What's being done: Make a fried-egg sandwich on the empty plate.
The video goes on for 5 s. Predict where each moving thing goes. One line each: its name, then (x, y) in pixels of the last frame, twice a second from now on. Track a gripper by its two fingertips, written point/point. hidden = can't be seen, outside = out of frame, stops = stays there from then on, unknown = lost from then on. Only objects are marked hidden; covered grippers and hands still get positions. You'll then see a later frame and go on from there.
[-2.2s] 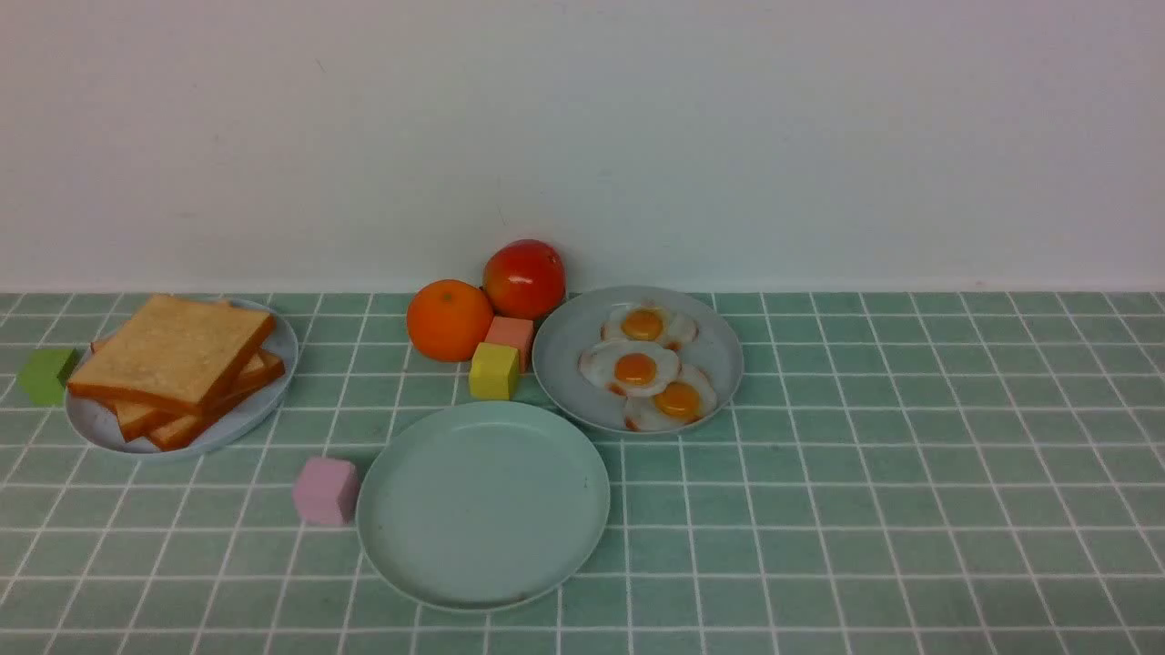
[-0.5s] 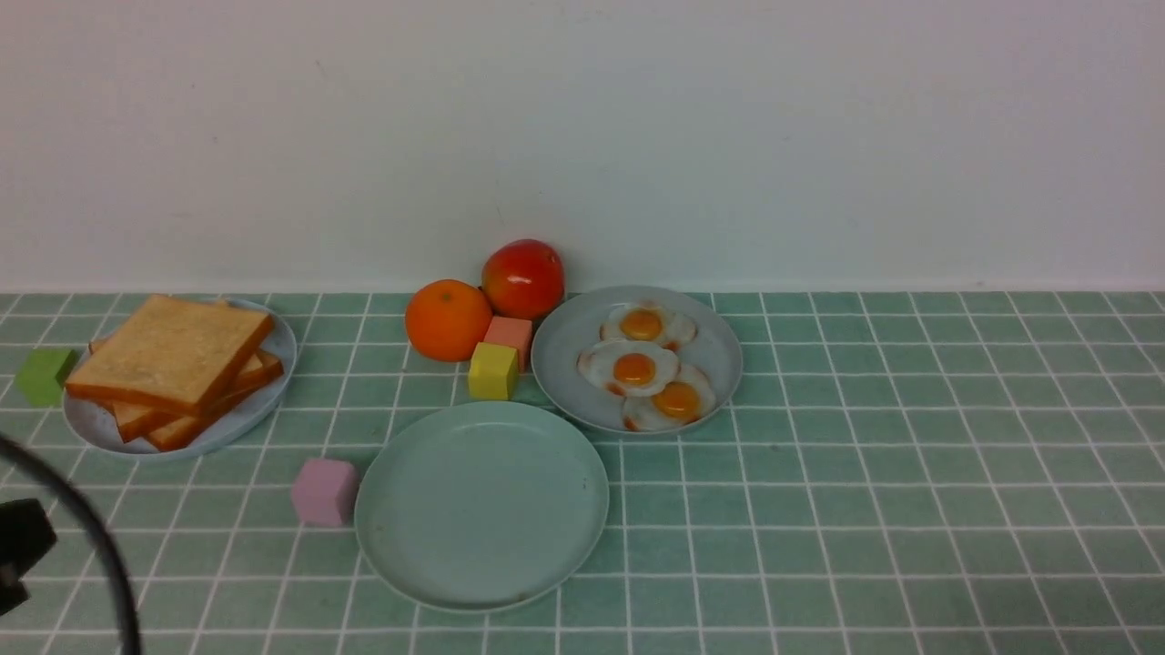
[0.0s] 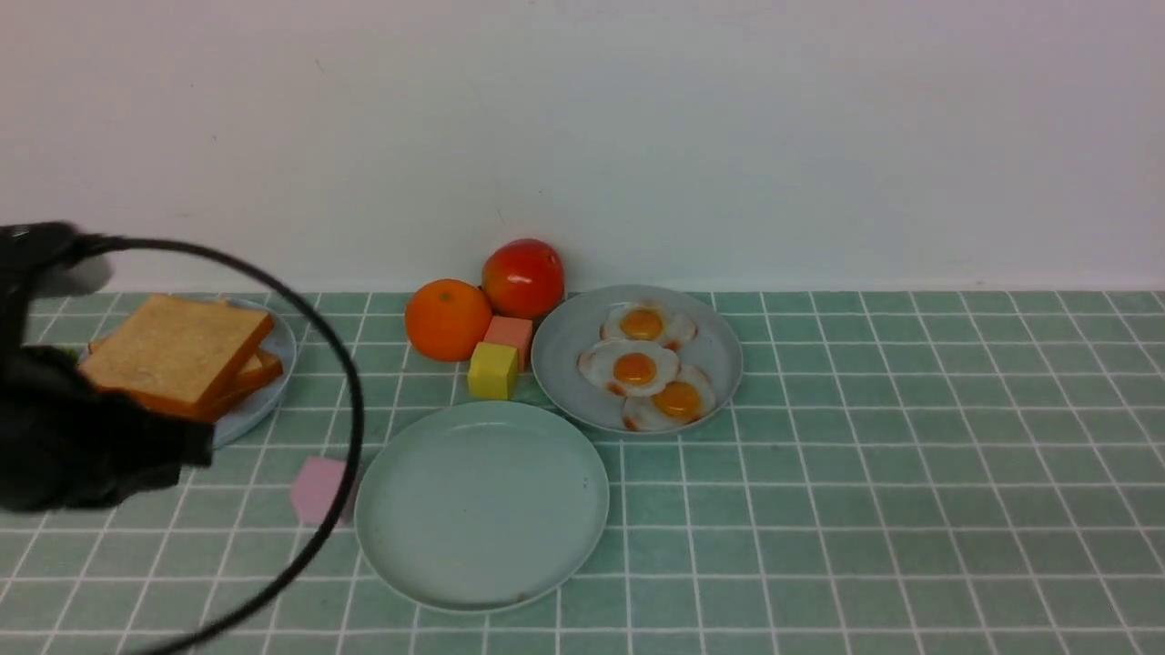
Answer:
toast slice: (173, 351) (173, 351) (173, 351) (272, 395) (372, 438) (471, 482) (475, 495) (477, 506) stops
robot's left gripper: (169, 471)/(169, 471) (193, 338)/(193, 338) (203, 343)/(253, 356) (225, 364)/(228, 365) (376, 360)/(379, 362) (520, 482)/(523, 484) (509, 487)/(545, 519) (486, 303)/(486, 303) (198, 413)/(198, 413) (226, 415)/(226, 415) (233, 416)/(233, 416)
robot's right gripper: outside outside outside outside outside outside outside (877, 419)/(920, 409) (718, 352)/(753, 349) (672, 338)/(700, 344) (658, 348)/(685, 355)

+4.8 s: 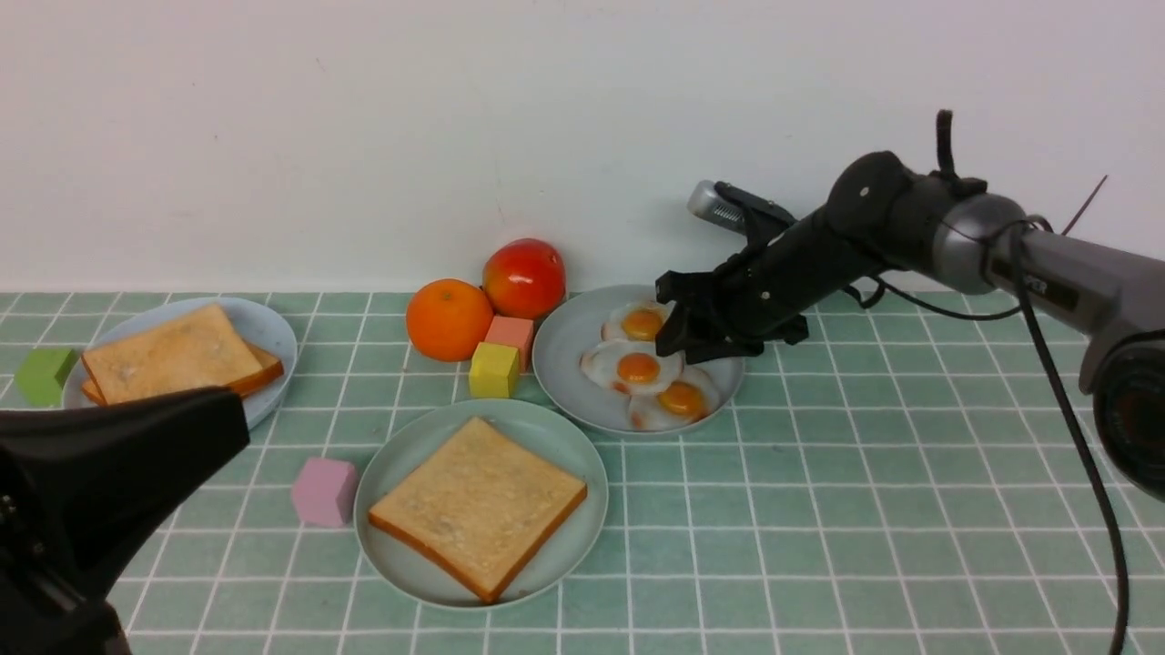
toast slice: (477, 506) (477, 506) (477, 506) (477, 506) (477, 506) (477, 506) (477, 506) (477, 506) (477, 506) (461, 513) (451, 517)
fried egg: (630, 368) (630, 368) (630, 368) (626, 371) (619, 373) (626, 363) (633, 352) (617, 362) (509, 455) (475, 473) (481, 493)
pale green plate: (482, 504) (482, 504) (482, 504) (482, 504) (482, 504) (482, 504) (482, 504) (482, 504) (482, 504) (464, 508) (455, 511)
robot's left gripper: (233, 416)/(233, 416) (233, 416)/(233, 416) (233, 424)/(233, 424) (233, 426)/(233, 426) (233, 426)/(233, 426) (229, 423)/(229, 423) (221, 429)/(221, 429) (199, 458)/(200, 458) (116, 429)/(117, 429) stops
robot's right gripper: (659, 346)/(686, 354) (654, 347)/(681, 354) (653, 349)/(680, 355) (654, 352)/(677, 356) (657, 351)/(665, 353) (682, 323)/(688, 325) (685, 288)/(691, 290) (675, 290)/(680, 292) (542, 375)/(547, 376) (502, 415)/(504, 416) (506, 429)/(518, 432)

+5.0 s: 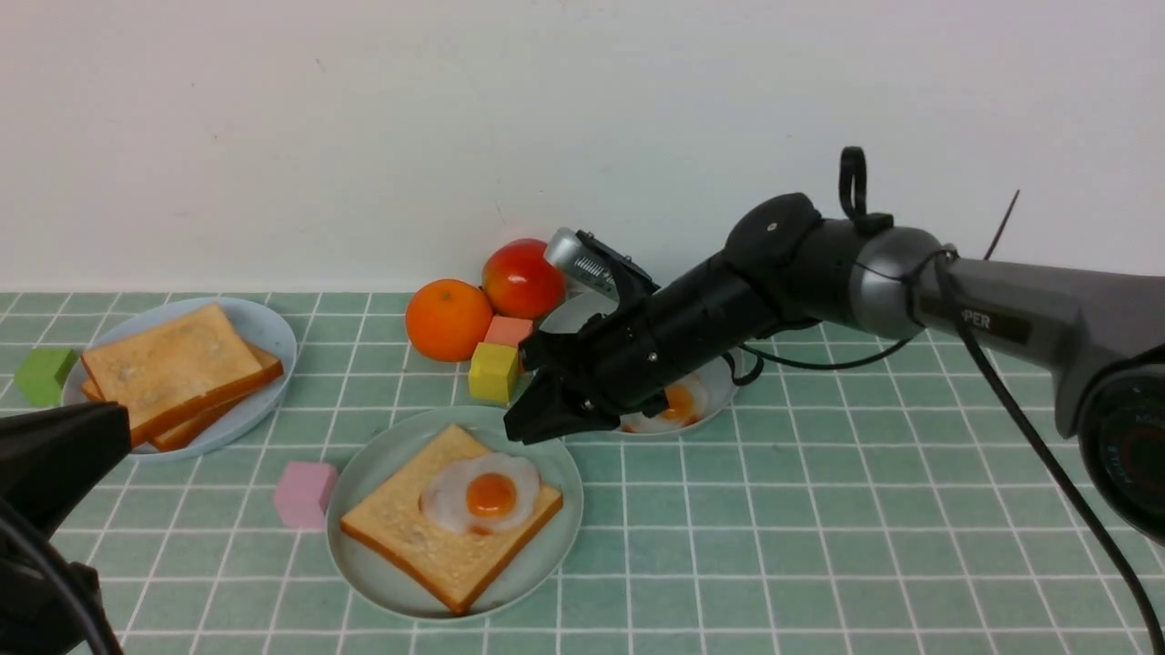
toast slice: (175, 369) (175, 369) (175, 369) (175, 369) (176, 368) (177, 368) (177, 368) (178, 368) (192, 348) (215, 315) (446, 477)
robot's left gripper: (112, 425)/(115, 426) (147, 492)/(147, 492) (308, 432)/(308, 432) (176, 390)/(181, 392) (172, 383)/(206, 415) (183, 393)/(203, 411) (185, 390)/(204, 406) (181, 384)/(209, 409) (191, 393)/(196, 397) (255, 315)/(258, 316) (496, 469)/(499, 471)
robot's right gripper: (506, 429)/(518, 432) (600, 394)/(609, 393) (968, 358)/(970, 357) outside (1127, 441)/(1130, 439) (1071, 451)/(1074, 449) (1070, 452)/(1074, 450) (1069, 453)/(1073, 450) (1069, 453)/(1074, 450) (1074, 452)/(1080, 448) (1089, 485)/(1096, 480)

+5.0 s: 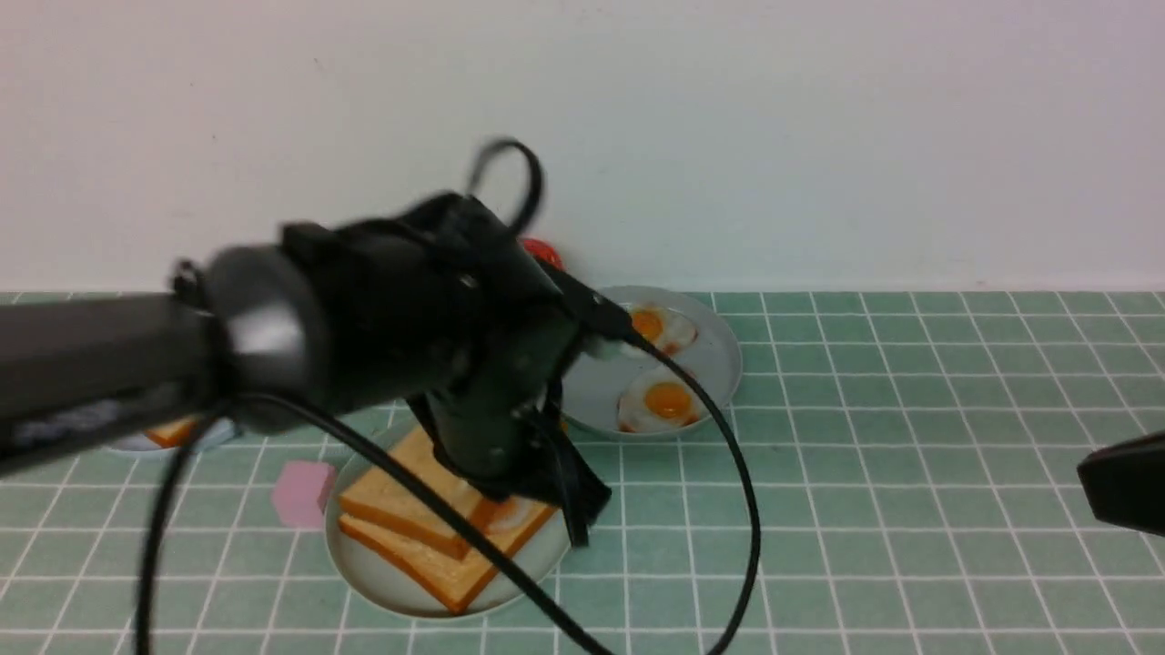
robot's left gripper: (496, 469)/(499, 471) (501, 510)/(507, 514) (496, 465)/(547, 499) (455, 390)/(455, 390) (275, 611)/(275, 611) (276, 624)/(276, 624) (276, 625)/(276, 625) (278, 630)/(279, 632) stops
robot's right gripper: (1089, 485)/(1096, 480) (1163, 503)/outside outside outside outside outside outside outside outside outside outside

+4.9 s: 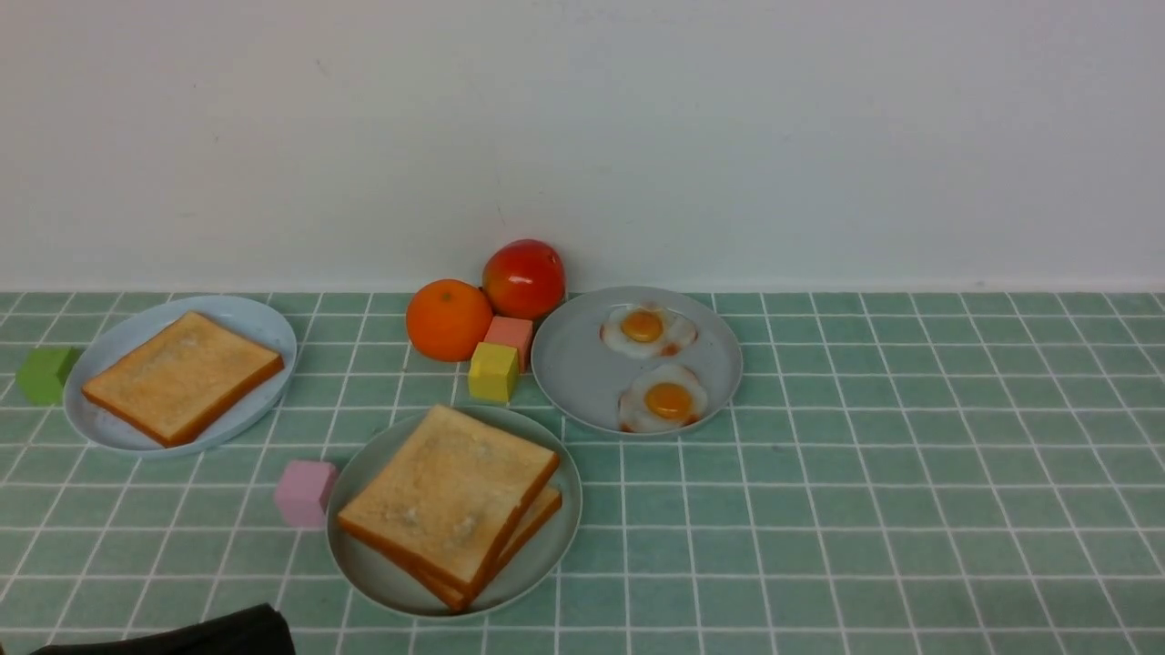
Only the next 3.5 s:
robot's left gripper: (277, 634)/(281, 639) (209, 633)/(209, 633) outside stops

